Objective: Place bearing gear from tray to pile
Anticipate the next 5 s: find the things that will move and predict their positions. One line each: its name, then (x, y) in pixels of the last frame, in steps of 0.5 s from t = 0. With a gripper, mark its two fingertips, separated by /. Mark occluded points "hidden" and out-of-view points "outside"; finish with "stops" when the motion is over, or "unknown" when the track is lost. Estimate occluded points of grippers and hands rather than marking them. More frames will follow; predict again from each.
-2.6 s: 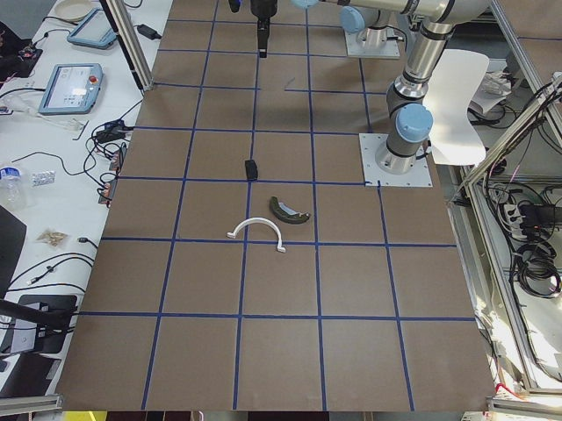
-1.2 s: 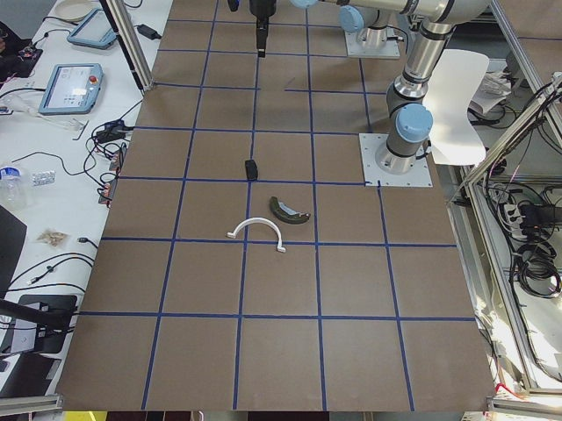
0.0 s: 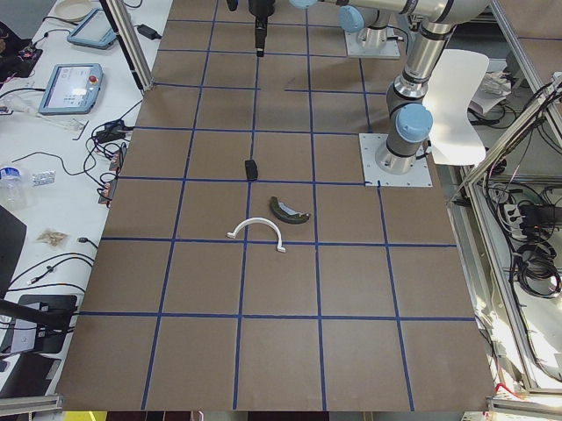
small black bearing gear: hidden hidden hidden hidden hidden hidden (249, 24) (258, 53) (268, 81) (274, 92) (279, 101)
robot's right gripper: outside outside outside outside outside outside (253, 24)/(254, 22) (260, 51)/(261, 49) (270, 84)/(272, 82) (280, 100)/(281, 98) (275, 101)/(278, 94)

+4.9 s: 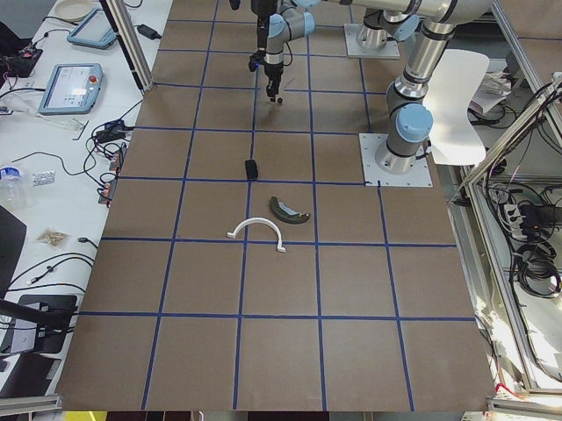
small black bearing gear: (279, 101) (279, 101) (279, 101) (279, 101) (279, 101) (279, 101) (278, 102) (274, 107) (269, 112) (270, 128) (276, 154)
robot's left gripper: (262, 56)/(264, 39) (262, 61)/(264, 43) (268, 79)/(268, 63) (279, 99)/(280, 83) (282, 106)/(284, 92) (281, 108)/(282, 95) (280, 104)/(280, 101) (272, 97)/(272, 95) (267, 114)/(267, 111) (275, 151)/(275, 149) (280, 173)/(280, 170)
robot's right gripper: (277, 101)/(279, 96) (258, 79)/(265, 68) (248, 33)/(254, 22) (254, 7)/outside outside outside outside outside outside outside outside

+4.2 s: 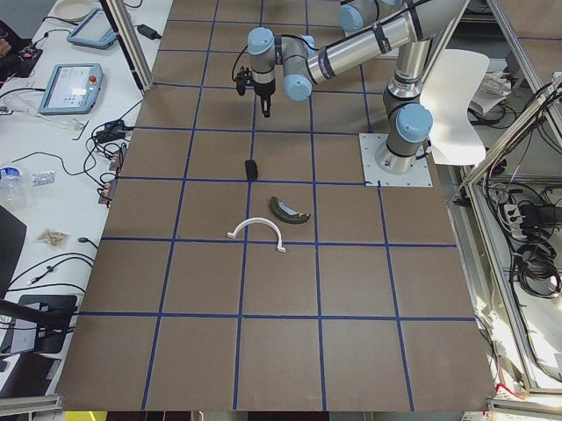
small black bearing gear: (267, 114) (273, 140) (279, 166) (283, 185) stops
small black bearing gear: hidden hidden hidden hidden hidden hidden hidden hidden hidden (251, 51) (261, 68)
robot's left gripper: (269, 131)/(270, 128) (278, 166)/(278, 164) (281, 175)/(281, 172) (282, 180)/(281, 164) (273, 158)/(271, 140) (264, 95)/(263, 78) (267, 52)/(266, 34) (270, 56)/(272, 39) (265, 56)/(268, 39) stops
robot's right gripper: outside outside outside outside outside outside outside (250, 4)/(250, 3) (248, 28)/(249, 26) (258, 62)/(259, 60) (274, 84)/(275, 82)

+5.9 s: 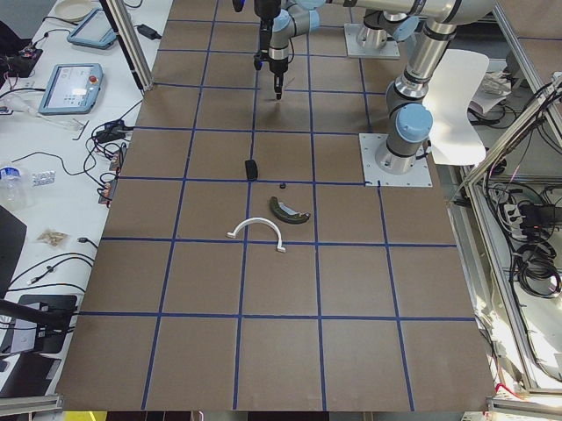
small black bearing gear: (278, 96) (278, 96) (278, 96) (278, 96) (278, 96) (278, 96) (279, 97) (279, 99) (276, 102) (272, 107) (269, 116)
robot's left gripper: (265, 58)/(268, 41) (270, 68)/(272, 51) (270, 88)/(271, 71) (279, 96)/(278, 81) (278, 102)/(277, 88) (278, 104)/(278, 92) (279, 104)/(279, 95) (282, 106)/(282, 97) (280, 102)/(280, 98) (272, 103)/(272, 99) (268, 126)/(268, 121)
robot's right gripper: (282, 98)/(282, 96) (272, 95)/(273, 84) (259, 73)/(260, 60) (259, 37)/(261, 25) (272, 5)/outside outside stops

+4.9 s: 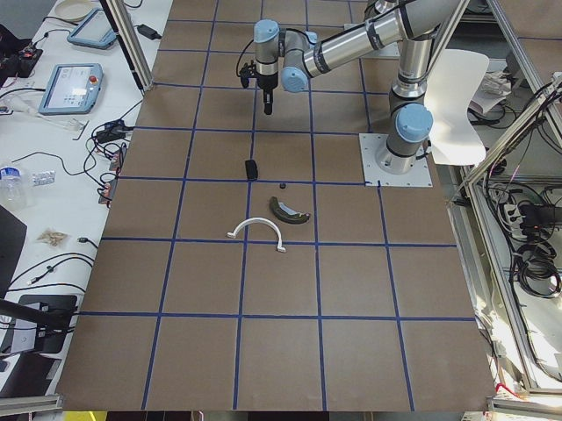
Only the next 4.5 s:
small black bearing gear: (268, 111) (276, 142) (284, 172) (289, 194) stops
robot's left gripper: (268, 121)/(268, 116) (273, 157)/(273, 151) (290, 190)/(289, 183) (290, 196)/(290, 189) (288, 195)/(287, 188) (285, 196)/(283, 176) (274, 157)/(273, 138) (263, 84)/(261, 67) (269, 56)/(268, 40) (271, 57)/(270, 40)

